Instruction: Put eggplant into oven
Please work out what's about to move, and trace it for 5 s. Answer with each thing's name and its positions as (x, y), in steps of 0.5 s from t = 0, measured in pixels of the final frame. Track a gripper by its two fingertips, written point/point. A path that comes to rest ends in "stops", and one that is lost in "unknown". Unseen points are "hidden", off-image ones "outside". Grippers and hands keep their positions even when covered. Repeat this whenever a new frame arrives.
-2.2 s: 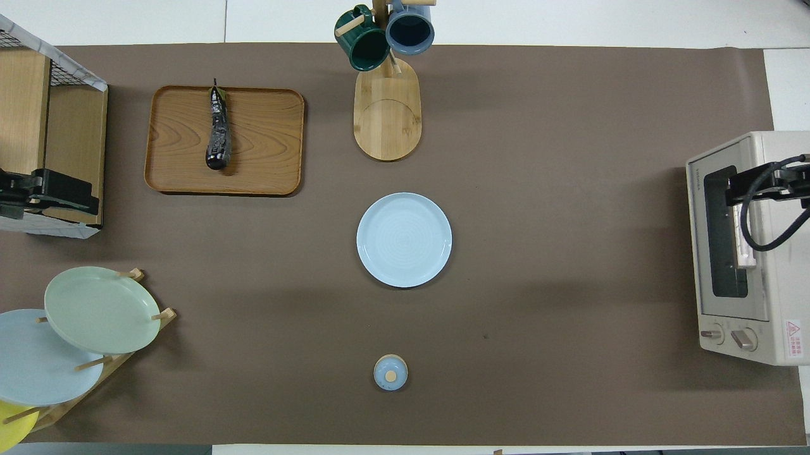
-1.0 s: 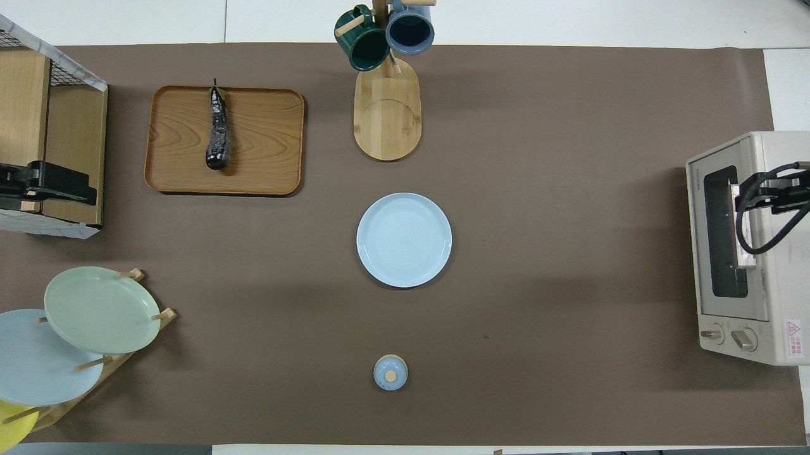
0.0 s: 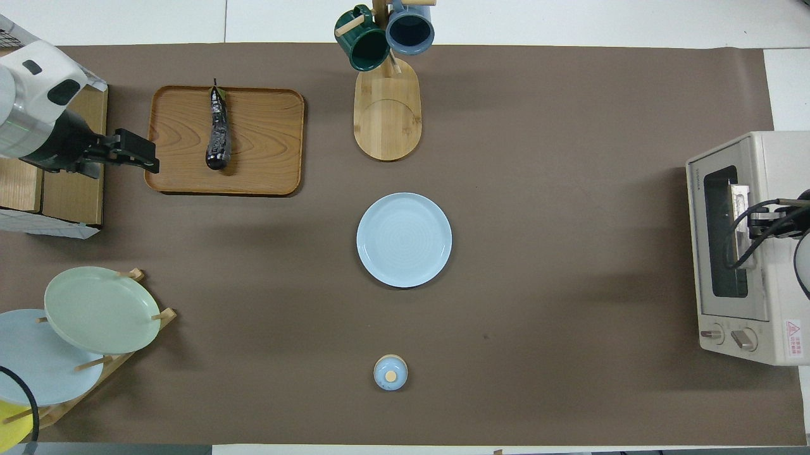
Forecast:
dark purple eggplant: (219, 129) (219, 129) (219, 129) (219, 129) (219, 129) (219, 129) (217, 129) (210, 125) (215, 138) (247, 150) (324, 191)
oven door with glass window: (728, 230) (728, 230) (725, 230) (712, 230) (687, 232) (670, 234) (668, 234) (665, 235) (659, 237) stops
robot's left gripper: (153, 164)/(98, 169) (203, 144)/(156, 149) (232, 137)/(188, 139) (235, 143)/(192, 143) (237, 147)/(195, 148) (230, 149)/(208, 149) (228, 148)/(209, 148) (220, 146)/(200, 147) (228, 160)/(206, 163) (258, 171)/(236, 174) (336, 207)/(314, 209)
robot's right gripper: (754, 232)/(753, 232) (746, 230)/(745, 230) (741, 229)/(740, 229) (711, 229)/(711, 229) (663, 230)/(662, 230) (630, 231)/(630, 230) (627, 232)/(627, 232) (621, 232)/(620, 232) (610, 234)/(609, 234) (596, 230)/(595, 230) (556, 217)/(555, 217)

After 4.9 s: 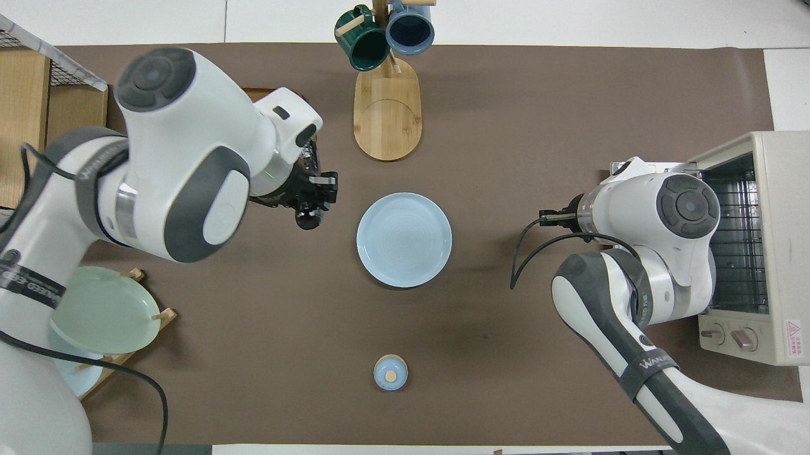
dark purple eggplant: (310, 182) (374, 220) (401, 234) (401, 235) (404, 240) hidden hidden (406, 239) (405, 237) (431, 223) (475, 206)
light blue plate: (404, 240) (404, 240) (404, 240) (404, 240) (404, 240) (404, 240) (404, 240) (404, 240) (403, 239) (429, 225) (473, 207)
robot's left gripper: (320, 200)/(298, 202) (396, 245)/(375, 246) (419, 254)/(400, 256) (424, 255)/(390, 257) (419, 246)/(374, 249) (336, 205)/(290, 208) (268, 194)/(224, 194) (222, 191)/(179, 189) (190, 178)/(147, 176) (155, 150)/(109, 150) (138, 139)/(90, 140)
robot's right gripper: (555, 219)/(555, 219) (568, 213)/(555, 213) (585, 202)/(562, 204) (592, 196)/(560, 198) (560, 196)/(521, 200) (536, 196)/(487, 200) (413, 193)/(365, 191) (364, 239)/(320, 241) (365, 229)/(344, 230) (370, 230)/(368, 231) (471, 186)/(470, 187)

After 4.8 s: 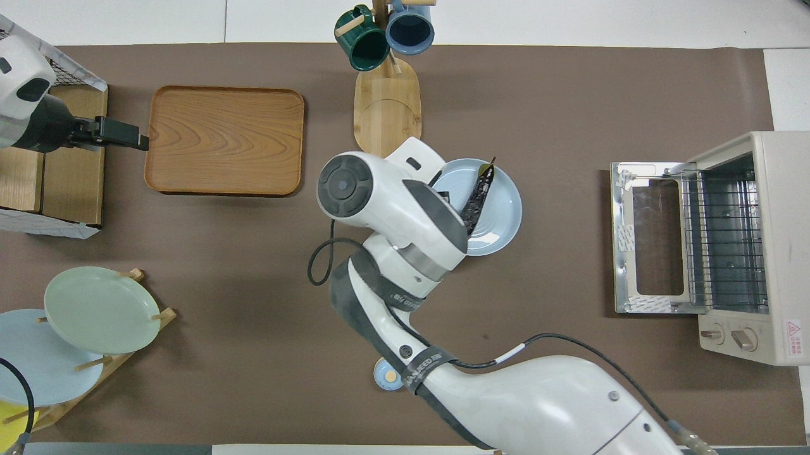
dark purple eggplant: (475, 206) hidden hidden hidden hidden hidden hidden hidden (730, 221) stops
light blue plate: (473, 207) hidden hidden hidden hidden hidden hidden hidden (726, 231) stops
robot's left gripper: (141, 142)/(94, 143) (137, 140)/(88, 140) (137, 139)/(88, 140) (141, 146)/(89, 143) (140, 163)/(85, 158) (119, 209)/(56, 204) (103, 234)/(33, 232) (98, 233)/(30, 233) (99, 231)/(31, 231) (86, 227)/(16, 230) (83, 226)/(13, 229)
robot's right gripper: (422, 205)/(421, 206) (547, 187)/(546, 187) (616, 223)/(615, 223) (654, 226)/(652, 226) (676, 227)/(674, 227) (684, 227)/(667, 228) (660, 207)/(637, 207) (590, 215)/(584, 215) (591, 231)/(586, 231) (603, 238)/(598, 238) (612, 237)/(606, 238)

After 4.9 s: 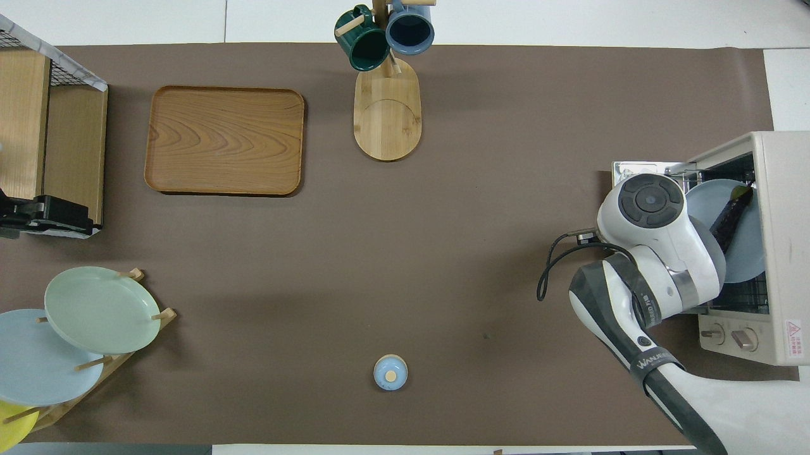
light blue plate: (726, 231) hidden hidden hidden hidden hidden (747, 231) stops
oven door with glass window: (656, 236) (677, 233) (707, 230) (720, 230) (728, 230) stops
robot's left gripper: (83, 226)/(13, 230) (80, 224)/(9, 228) (80, 224)/(9, 228) (86, 224)/(16, 227) (88, 224)/(18, 227) (90, 224)/(20, 226) (85, 210)/(14, 213) (93, 219)/(23, 220) (86, 224)/(15, 227) stops
robot's right gripper: (609, 238)/(604, 239) (647, 229)/(641, 230) (703, 224)/(693, 226) (729, 223)/(718, 225) (752, 221)/(738, 225) (757, 211)/(717, 217) outside/(741, 220) outside/(767, 216) outside/(775, 206) outside/(756, 212) outside/(746, 212)

